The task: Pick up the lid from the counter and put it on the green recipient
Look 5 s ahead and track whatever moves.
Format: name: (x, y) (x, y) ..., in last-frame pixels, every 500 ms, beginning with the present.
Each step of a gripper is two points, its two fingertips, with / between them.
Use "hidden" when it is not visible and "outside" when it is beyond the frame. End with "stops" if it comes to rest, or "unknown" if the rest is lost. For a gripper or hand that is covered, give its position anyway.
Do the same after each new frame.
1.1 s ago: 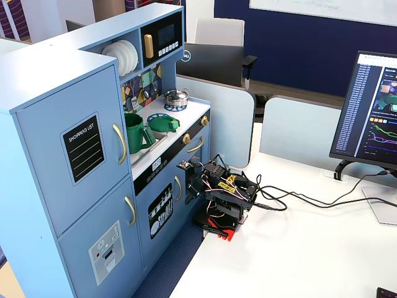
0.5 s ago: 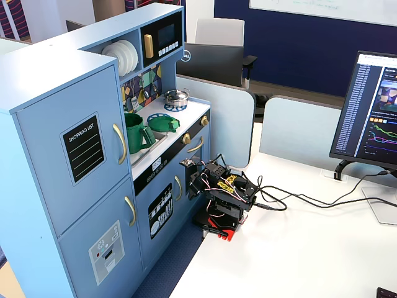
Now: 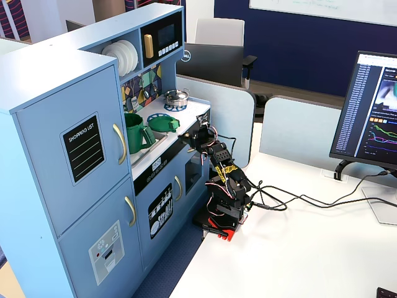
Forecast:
green lid: (164, 124) (164, 124) (164, 124) (163, 123) (157, 121) (147, 118) (137, 115) (131, 115) (132, 117) stops
black robot gripper: (178, 137)/(180, 136) (171, 127)/(173, 125) (166, 127)/(173, 123) (167, 126)/(174, 122) (162, 123)/(167, 119) (153, 119)/(157, 115) (143, 116)/(147, 111) (137, 115)/(141, 111) (137, 120)/(142, 114) (156, 138)/(169, 125) (174, 174)/(180, 168)

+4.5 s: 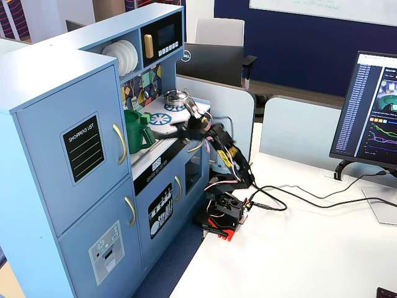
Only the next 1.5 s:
black robot gripper: (156, 138)/(169, 125) (174, 174)/(180, 168) (187, 204)/(189, 202) (187, 204)/(189, 202)

